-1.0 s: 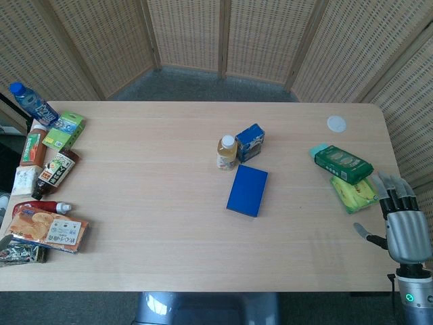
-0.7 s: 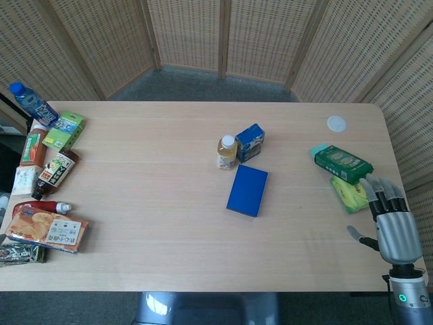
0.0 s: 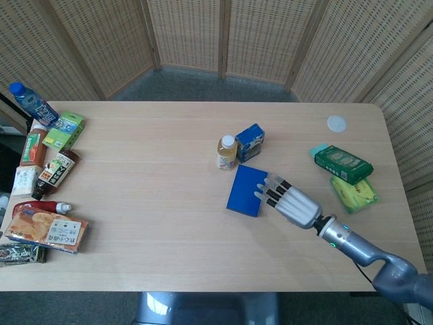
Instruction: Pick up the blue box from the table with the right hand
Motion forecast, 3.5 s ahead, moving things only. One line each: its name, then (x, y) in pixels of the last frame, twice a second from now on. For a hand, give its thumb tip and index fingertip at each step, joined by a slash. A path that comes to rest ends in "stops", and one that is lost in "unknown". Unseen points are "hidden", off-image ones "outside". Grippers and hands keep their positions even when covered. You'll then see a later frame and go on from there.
flat blue box: (248, 190) (248, 190) (248, 188) (248, 188) (250, 187) (254, 187) (257, 186) (261, 180)
right robot hand: (264, 205)/(255, 193) (248, 210)/(232, 197) (243, 208)/(221, 198) (241, 208)/(220, 198) (243, 207)/(223, 198) (246, 207)/(227, 196) (249, 206)/(232, 195) (254, 204)/(235, 190)

